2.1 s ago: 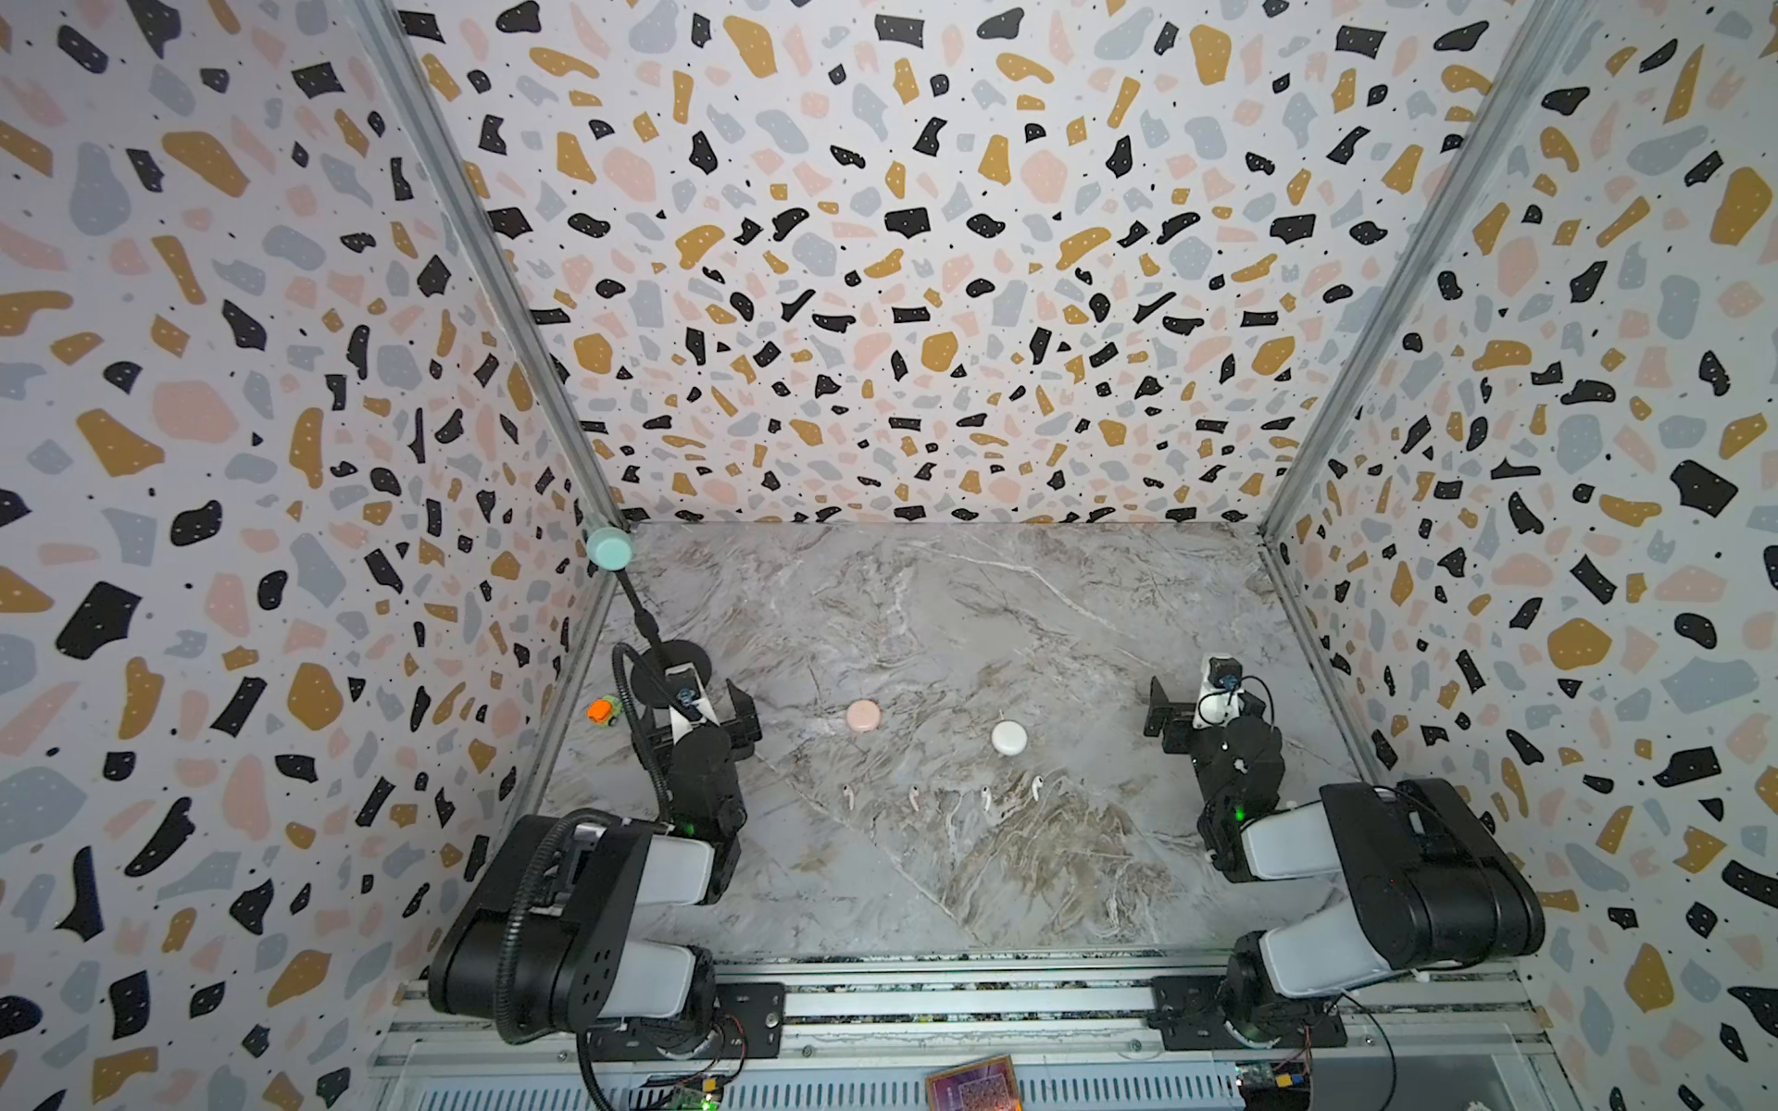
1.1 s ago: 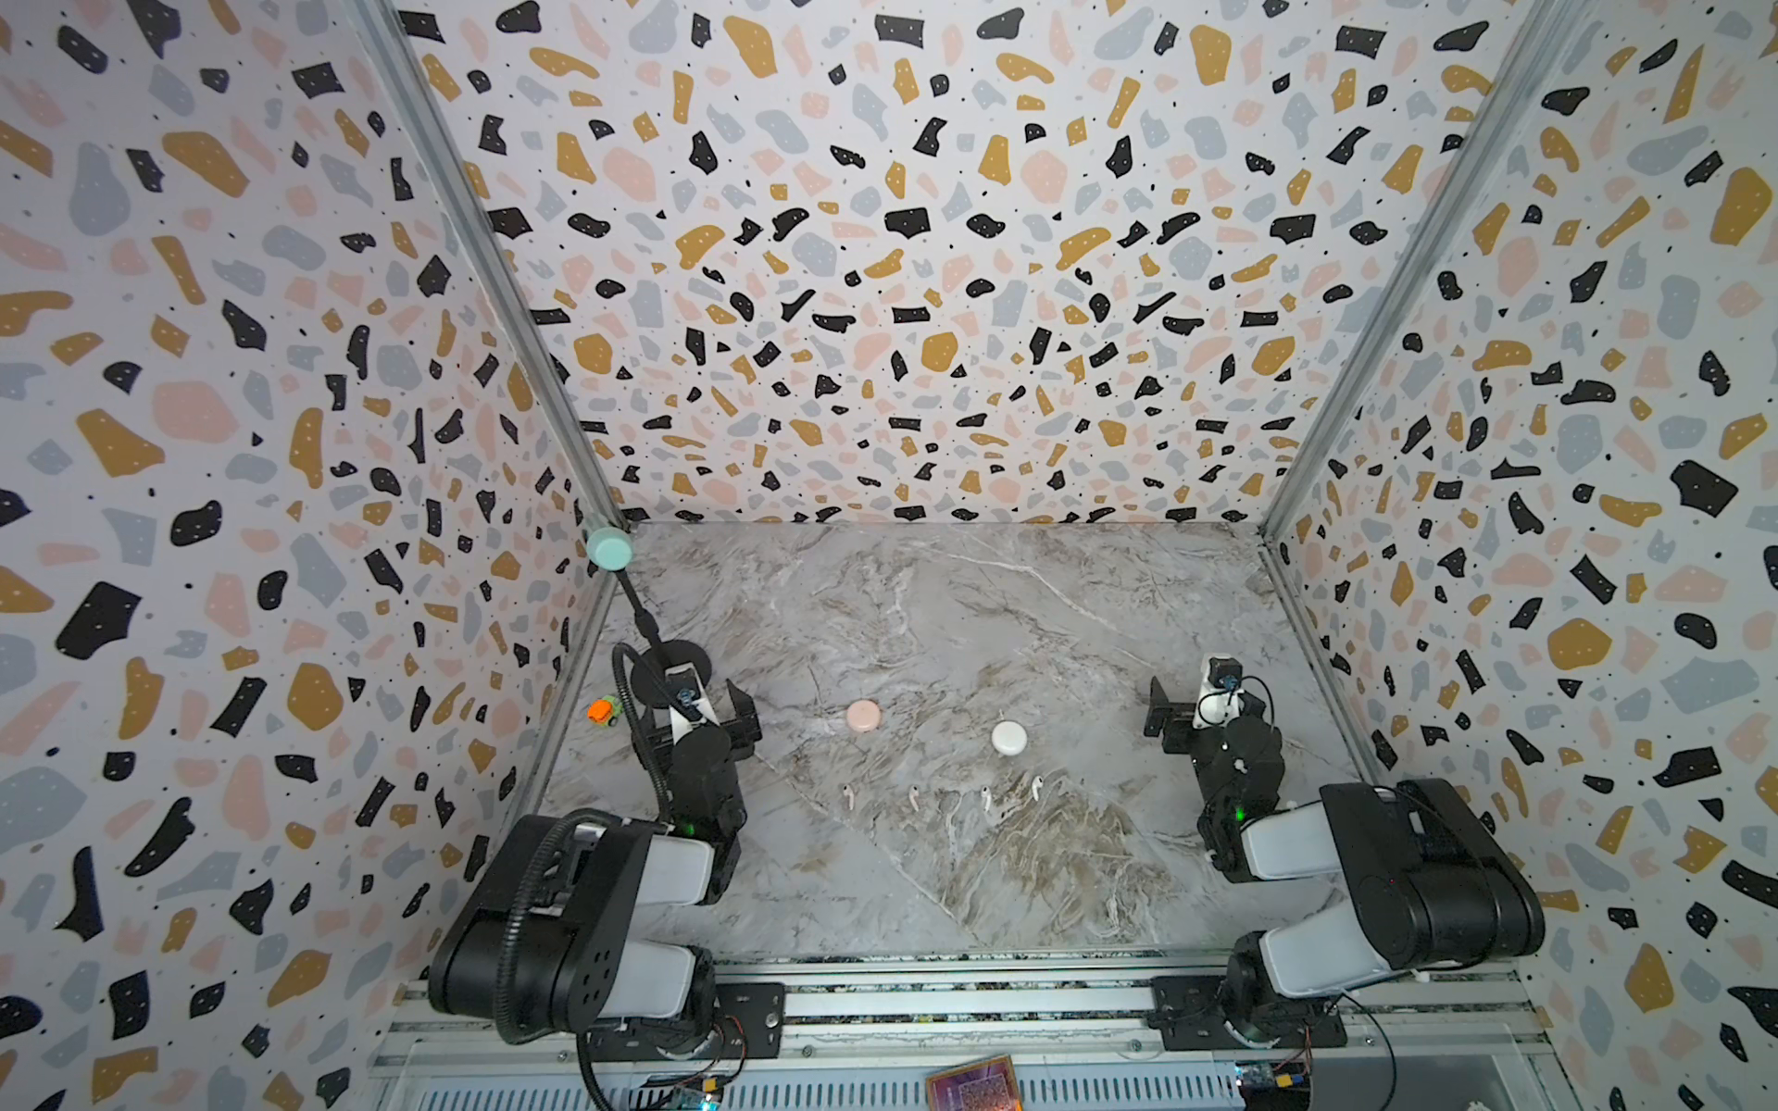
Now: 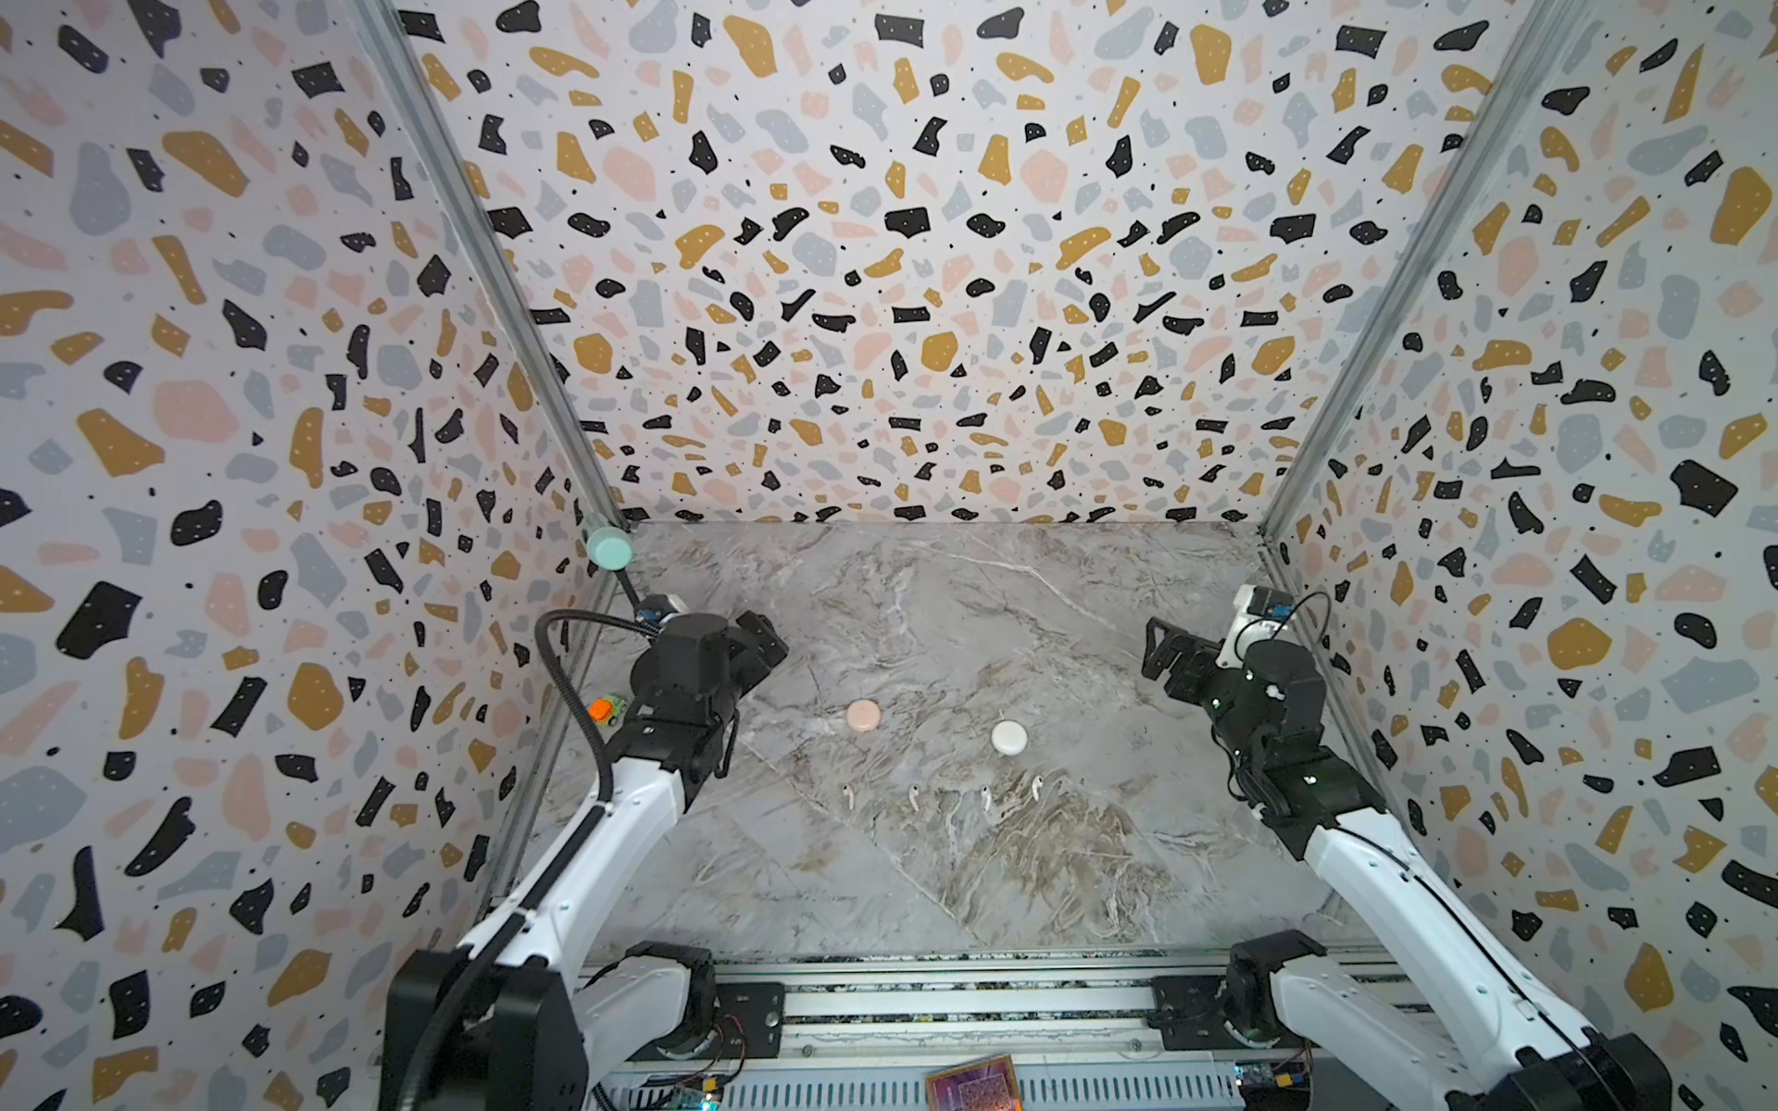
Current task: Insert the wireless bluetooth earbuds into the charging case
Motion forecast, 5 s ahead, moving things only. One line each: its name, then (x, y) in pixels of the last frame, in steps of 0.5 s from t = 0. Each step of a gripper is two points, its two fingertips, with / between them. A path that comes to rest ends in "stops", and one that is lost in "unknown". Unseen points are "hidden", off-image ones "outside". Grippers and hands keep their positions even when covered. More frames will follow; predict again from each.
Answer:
left gripper: (750, 617)/(783, 650) (772, 662)/(828, 670) (793, 707)/(874, 690) (807, 732)/(898, 708) (817, 728)/(900, 708) (825, 725)/(895, 711) (831, 725)/(886, 714) (833, 732)/(886, 724) (836, 739)/(886, 733) (861, 742)/(906, 747) (886, 744)/(925, 761)
right gripper: (1145, 667)/(1153, 619) (1138, 691)/(1148, 646) (1131, 716)/(1144, 673) (1128, 728)/(1142, 686) (1128, 728)/(1142, 686) (1131, 728)/(1145, 683) (1133, 728)/(1147, 683) (1132, 729)/(1146, 683) (1131, 730)/(1145, 683) (1115, 736)/(1117, 687) (1100, 742)/(1089, 692)

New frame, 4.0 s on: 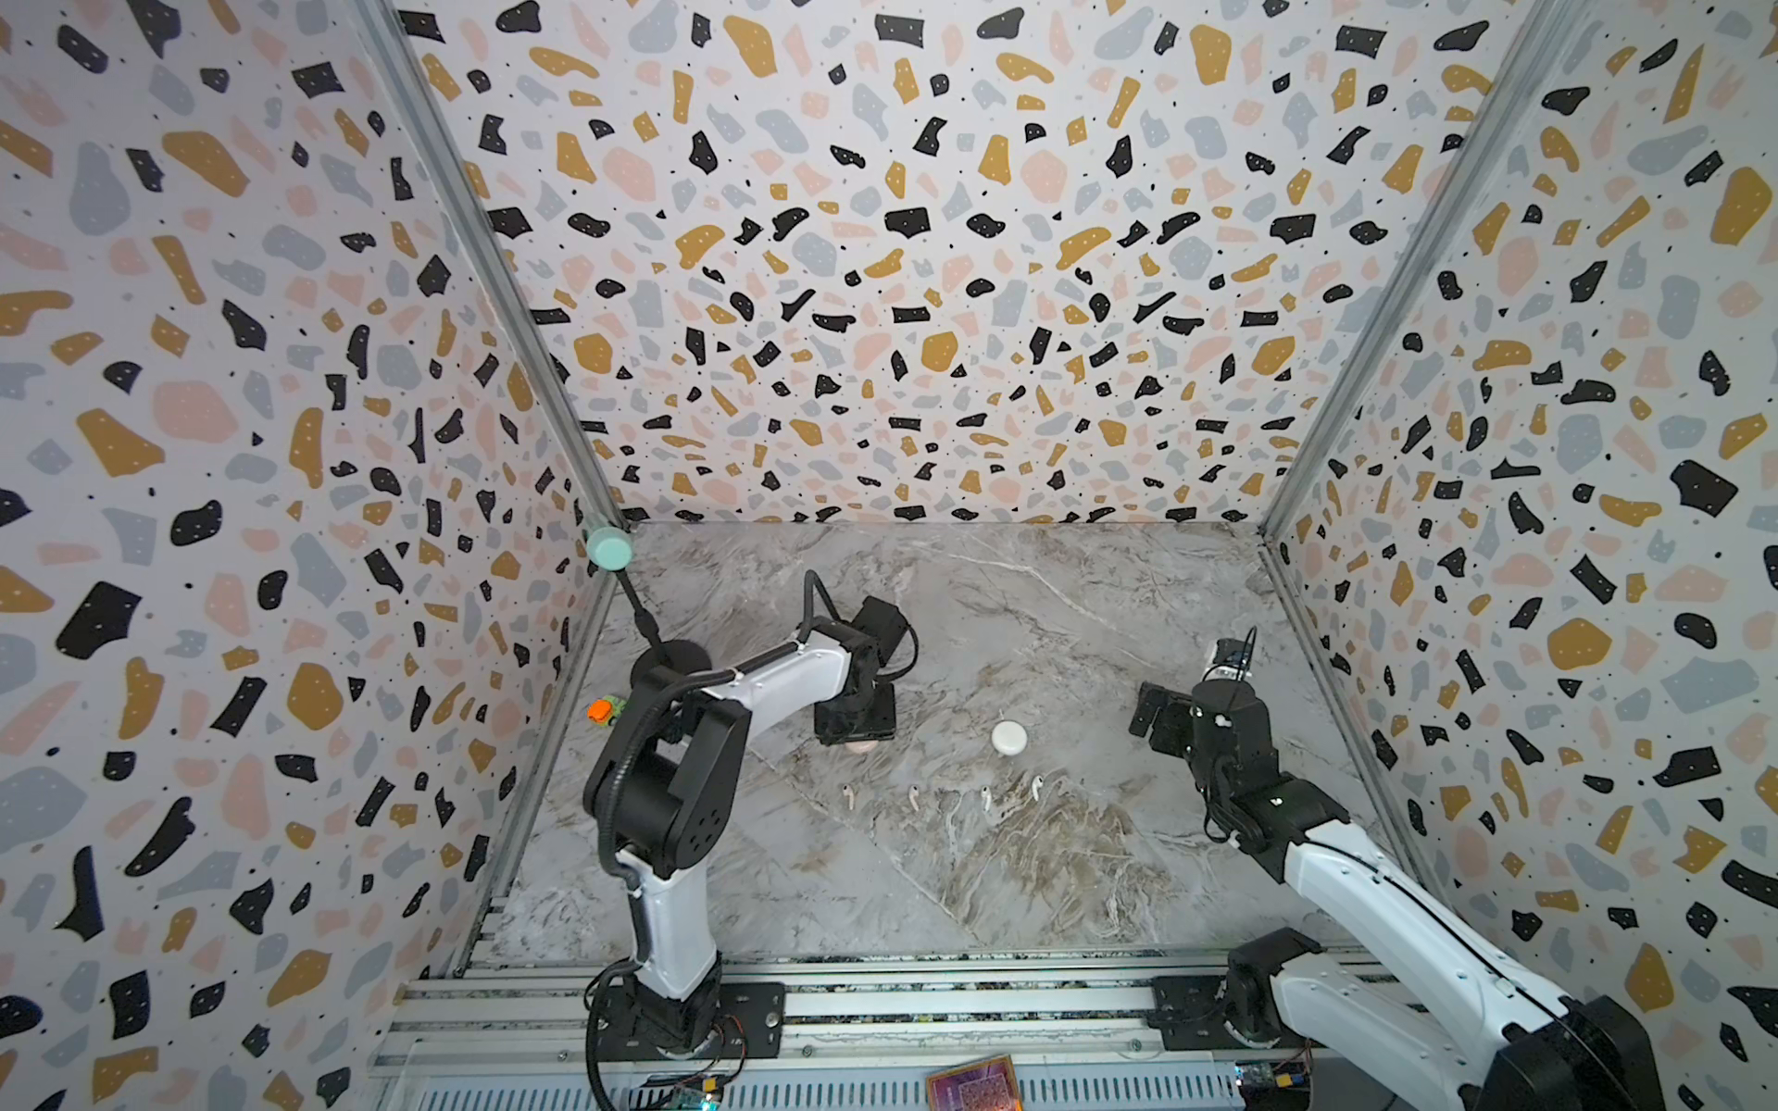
pink charging case: (861, 730) hidden hidden hidden hidden (928, 780) stops
left gripper: (836, 739)/(886, 733) (861, 742)/(906, 747) (886, 744)/(925, 761) (897, 762)/(936, 779) (910, 767)/(945, 787) (915, 772)/(947, 794) (917, 783)/(947, 805) (917, 783)/(947, 805) (917, 783)/(947, 805) (917, 783)/(947, 805) (919, 779)/(956, 822)
right gripper: (1131, 730)/(1145, 683) (1115, 736)/(1117, 687) (1100, 742)/(1089, 692) (1076, 760)/(1046, 708) (1046, 767)/(1010, 719) (1002, 773)/(966, 738) (967, 805)/(936, 775) (950, 811)/(925, 786) stops

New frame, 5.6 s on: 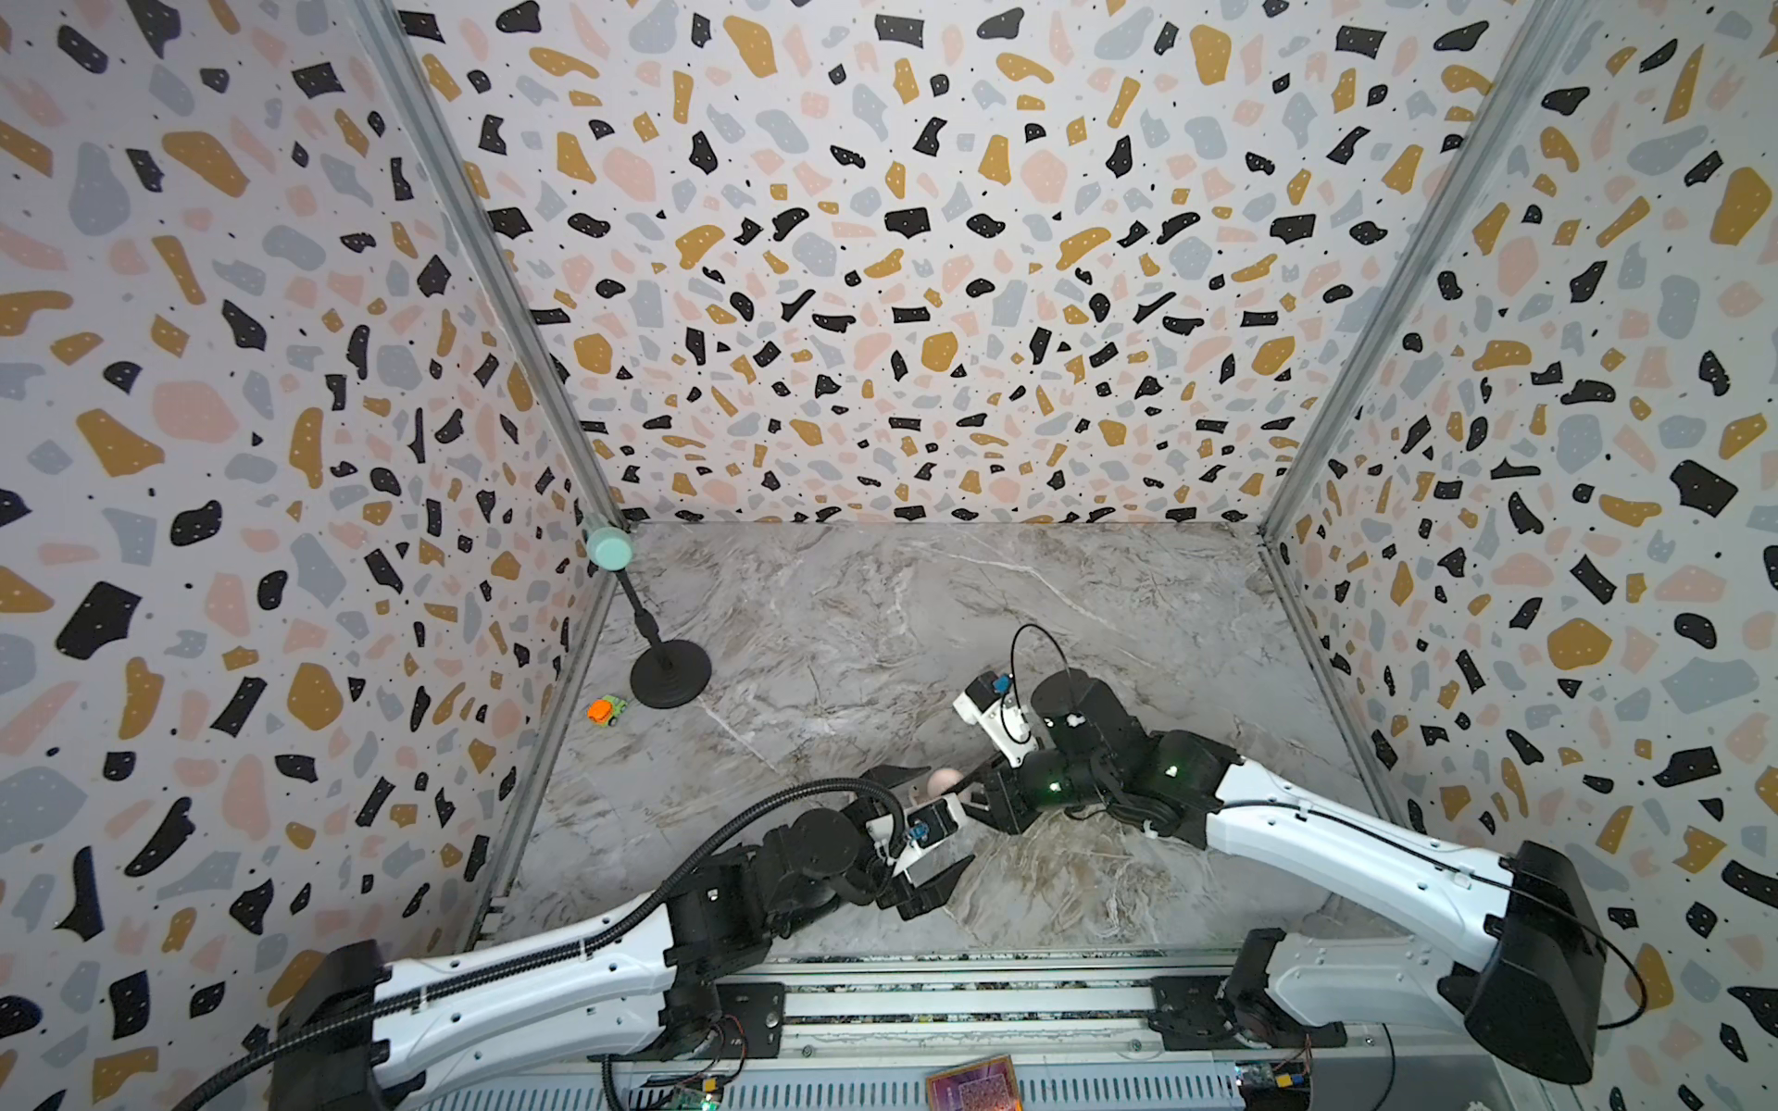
pink charging case: (947, 783) (976, 780) (983, 812) (977, 828) (975, 831) (975, 834) (970, 830) (946, 789) (944, 813) (951, 830) (954, 838)
left gripper: (925, 769)/(975, 858) (934, 773)/(977, 855) (957, 803)/(981, 868) (965, 815)/(985, 869) (970, 820)/(983, 864) (970, 827)/(983, 865) (965, 826)/(977, 860) (941, 788)/(957, 811) (939, 811)/(953, 836) (946, 828)/(960, 850) (949, 835)/(963, 858)
right gripper: (961, 805)/(947, 789) (980, 801)/(977, 785) (989, 831)/(988, 815) (982, 849)/(984, 833) (981, 853)/(983, 837) (981, 857)/(983, 840) (986, 858)/(991, 830) (1010, 840)/(1028, 760) (993, 843)/(1024, 755) (967, 862)/(1002, 798) (961, 864)/(995, 813)

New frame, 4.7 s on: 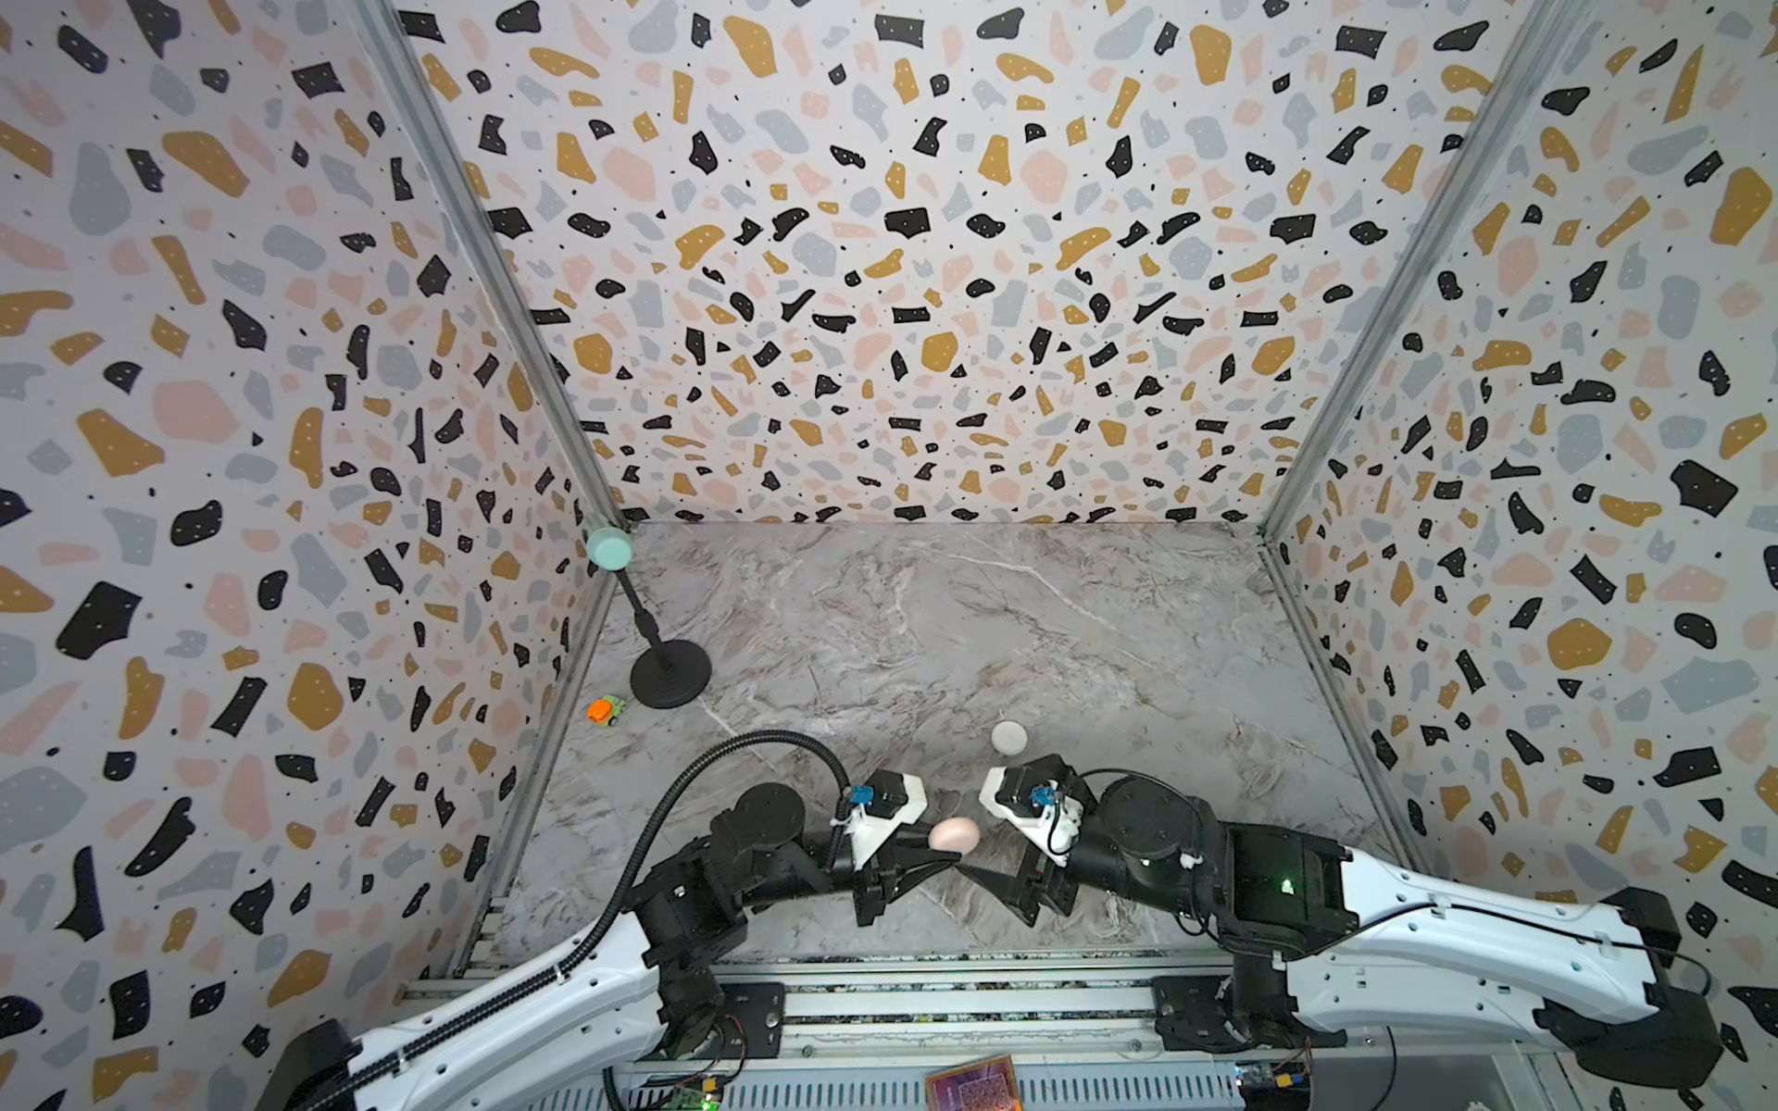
pink charging case: (953, 836) (956, 839) (959, 842) (960, 840) (953, 834) (910, 798) (851, 757) (819, 739) stops
left gripper: (947, 833)/(961, 855) (950, 836)/(964, 860) (953, 839)/(967, 864) (954, 843)/(968, 866) (947, 841)/(962, 864) (904, 807)/(923, 824) (848, 769)/(873, 778) (816, 753)/(844, 758) stops
right gripper: (959, 867)/(995, 811) (963, 862)/(995, 814) (967, 858)/(995, 817) (972, 840)/(1005, 793) (986, 807)/(1023, 776) (1022, 771)/(1027, 735) (1036, 757)/(1010, 698) (993, 778)/(980, 737) (935, 825)/(927, 794) (922, 819)/(911, 786) (919, 811)/(908, 781)

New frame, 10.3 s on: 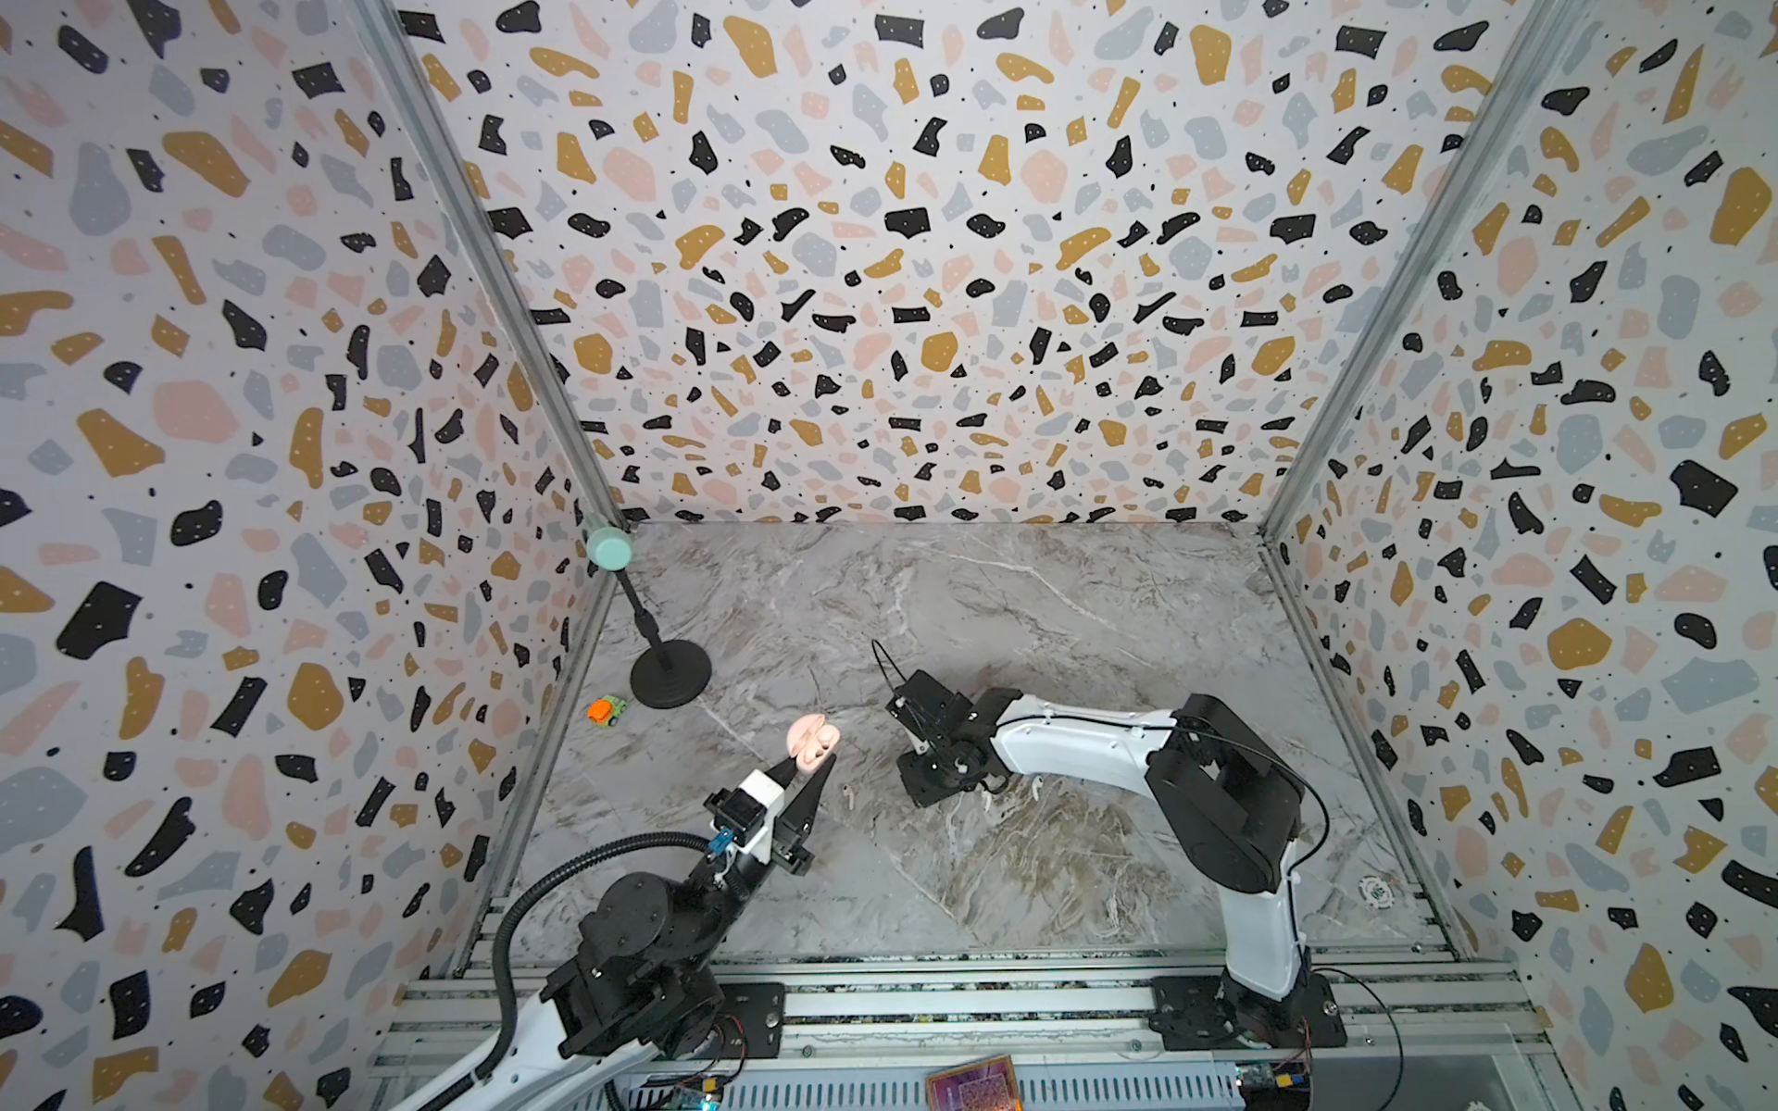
pink charging case: (811, 739) (811, 739) (811, 739) (811, 739) (812, 739) (815, 741) (824, 743) (836, 745) (848, 747) stops
left gripper: (808, 753)/(836, 758) (808, 753)/(836, 758) (808, 753)/(836, 758) (808, 753)/(836, 758) (809, 753)/(837, 759) (813, 755)/(840, 760) (821, 757)/(848, 763) (831, 759)/(858, 766) (842, 761)/(868, 769) stops
right gripper: (920, 808)/(906, 794) (917, 808)/(906, 797) (917, 808)/(908, 798) (917, 809)/(909, 800) (919, 809)/(913, 800) (929, 799)/(922, 788) (926, 777)/(919, 765) (914, 748)/(908, 736) (902, 720)/(897, 706) (891, 719)/(885, 706) (879, 726)/(874, 715)

